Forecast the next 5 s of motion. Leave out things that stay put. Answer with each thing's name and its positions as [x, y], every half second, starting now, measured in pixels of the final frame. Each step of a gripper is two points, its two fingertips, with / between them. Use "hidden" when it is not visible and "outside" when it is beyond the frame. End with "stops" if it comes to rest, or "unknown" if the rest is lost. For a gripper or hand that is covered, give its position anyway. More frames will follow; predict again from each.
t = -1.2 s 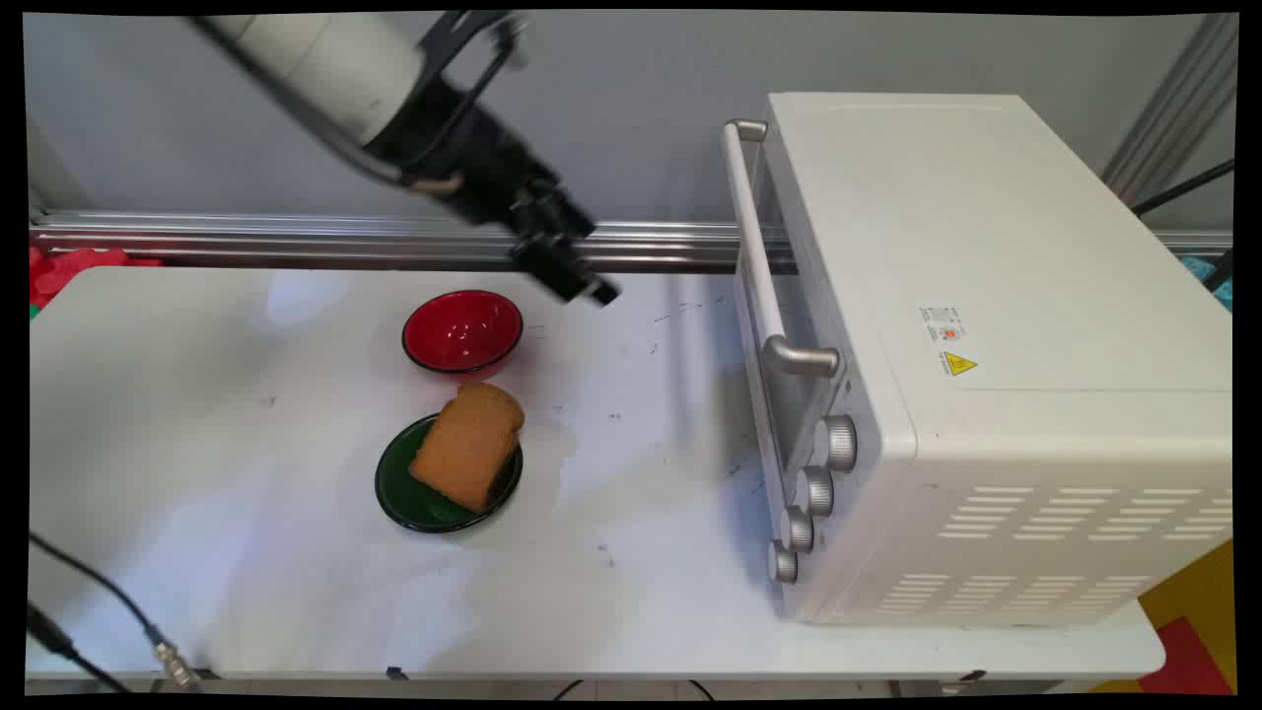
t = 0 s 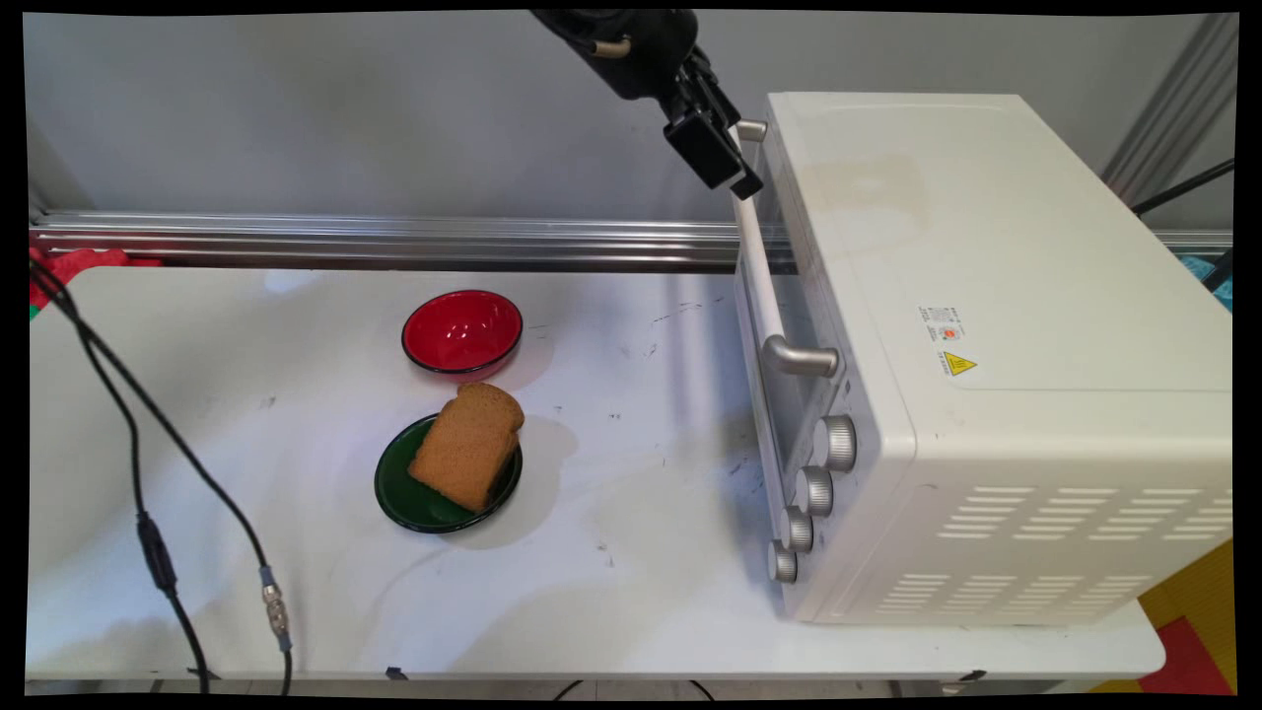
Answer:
white-framed glass oven door: [777, 312] [777, 312] [777, 312] [777, 312] [777, 312] [777, 312] [776, 312] [769, 316] [741, 321] [714, 327] [690, 337]
black robot gripper: [751, 191]/[738, 130] [753, 187]/[738, 131] [756, 183]/[738, 132] [758, 182]/[737, 136] [762, 197]/[737, 157] [771, 207]/[745, 174] [774, 217]/[748, 188] [762, 232]/[741, 206] [720, 251]/[700, 226] [677, 271]/[659, 245] [640, 291]/[625, 266]

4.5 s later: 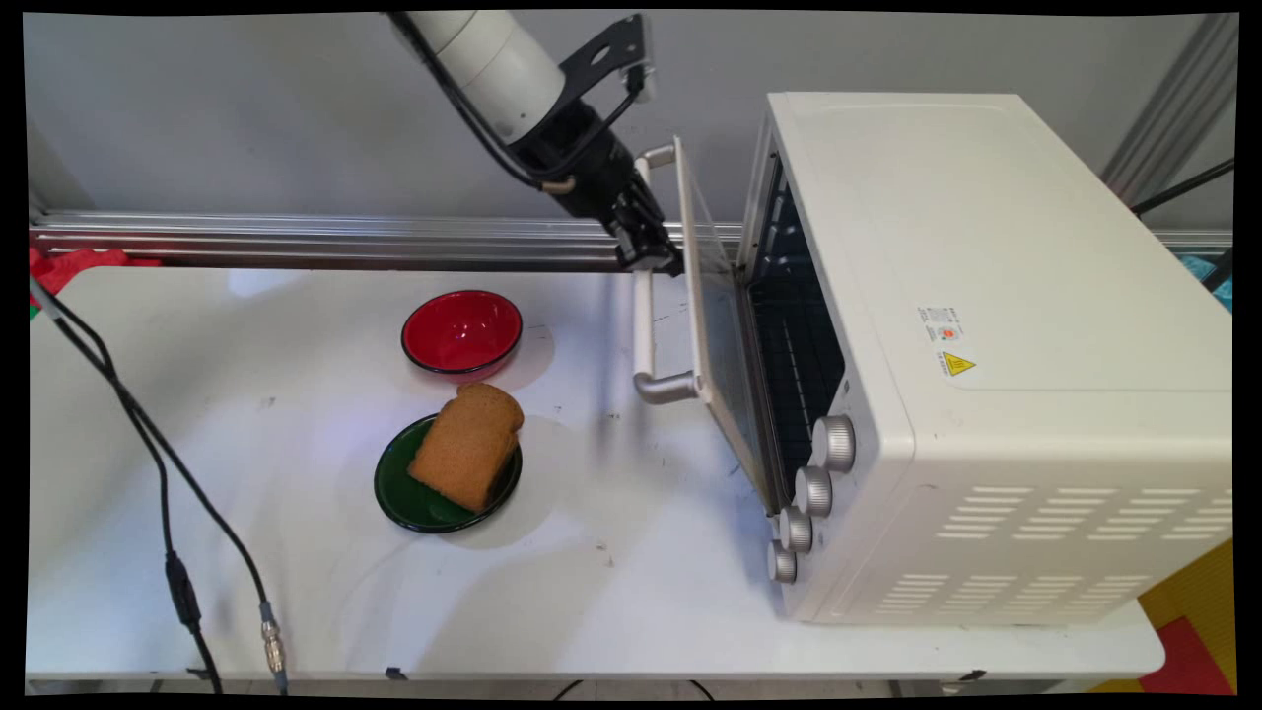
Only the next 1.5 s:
white-framed glass oven door: [712, 327] [688, 338] [670, 348] [657, 362]
black robot gripper: [674, 272]/[657, 247] [637, 293]/[623, 267] [607, 307]/[594, 283] [580, 320]/[571, 297]

